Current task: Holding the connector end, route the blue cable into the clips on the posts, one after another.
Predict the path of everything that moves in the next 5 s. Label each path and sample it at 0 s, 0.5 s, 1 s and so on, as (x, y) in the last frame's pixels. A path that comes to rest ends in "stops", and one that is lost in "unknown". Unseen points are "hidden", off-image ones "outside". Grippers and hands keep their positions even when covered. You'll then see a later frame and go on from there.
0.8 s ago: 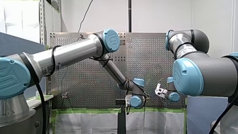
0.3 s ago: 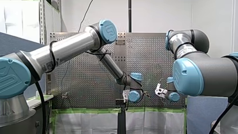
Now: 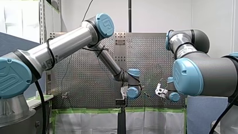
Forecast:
robot's left gripper: (140, 87) (136, 80) (133, 76) (131, 71) (127, 67) (122, 64) (117, 62) (113, 61) stops
robot's right gripper: (162, 92) (162, 93) (162, 93) (163, 94) (166, 89) (166, 80) (166, 74) (165, 77) stops

